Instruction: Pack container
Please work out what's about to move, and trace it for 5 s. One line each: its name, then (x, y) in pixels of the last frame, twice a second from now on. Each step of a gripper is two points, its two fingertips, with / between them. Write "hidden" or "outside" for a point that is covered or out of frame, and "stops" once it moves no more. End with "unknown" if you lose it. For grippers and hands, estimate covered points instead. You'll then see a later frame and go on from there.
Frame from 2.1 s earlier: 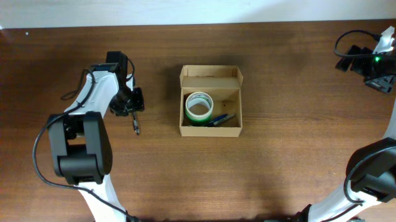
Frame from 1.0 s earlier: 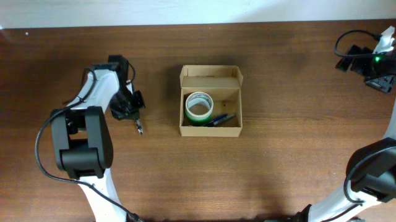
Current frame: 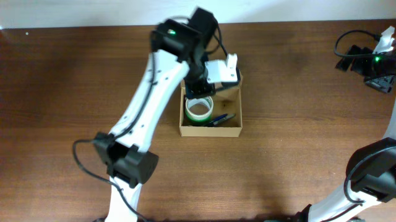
black pen: (212, 91) (212, 112) (211, 121) (209, 124) (207, 125) stops
robot's left gripper: (209, 93)/(209, 93) (210, 115)/(210, 115) (206, 119)/(207, 126) (209, 90)/(213, 106) (76, 42)/(96, 47) (125, 62)/(125, 62) (167, 83)/(167, 83) (186, 83)/(186, 83) (191, 72)/(191, 72) (194, 59)/(194, 59) (187, 73)/(187, 73)
robot's right gripper: (337, 66)/(365, 81) (337, 66)/(365, 81) (337, 66)/(365, 81) (337, 66)/(365, 81) (339, 59)/(363, 73) (303, 65)/(303, 65) (263, 88)/(263, 88) (239, 90)/(239, 90) (230, 74)/(230, 74) (235, 62)/(235, 62) (235, 76)/(235, 76)

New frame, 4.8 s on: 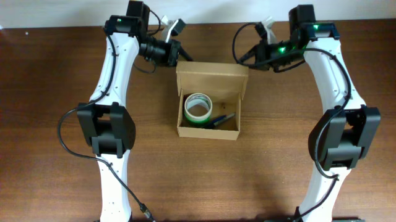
cardboard box with hinged lid: (211, 101) (209, 112) (209, 114) stops
robot's left gripper: (193, 63)/(193, 63) (180, 79)/(180, 79) (179, 86)/(179, 86) (156, 95)/(159, 96) (176, 111)/(178, 112) (180, 116)/(183, 117) (173, 86)/(177, 88) (117, 57)/(128, 60) (92, 56)/(131, 67) stops
robot's right gripper: (238, 64)/(238, 64) (230, 89)/(231, 89) (231, 105)/(232, 105) (231, 111)/(231, 111) (228, 102)/(228, 102) (231, 119)/(231, 119) (238, 90)/(238, 90) (283, 55)/(284, 55) (327, 122)/(377, 121) (323, 121)/(374, 120) (329, 116)/(380, 117)

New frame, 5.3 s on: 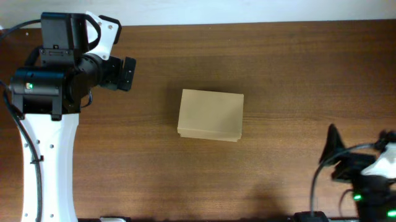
robot's left gripper: (92, 56)/(131, 67) (92, 57)/(131, 67) (92, 57)/(131, 67) (92, 57)/(131, 67) (85, 57)/(127, 68) (55, 50)/(110, 58) (81, 120)/(124, 121) (93, 130)/(131, 130) (102, 136)/(137, 139) stops
robot's right gripper: (331, 123)/(378, 129) (292, 143)/(325, 146) (289, 145)/(321, 149) stops

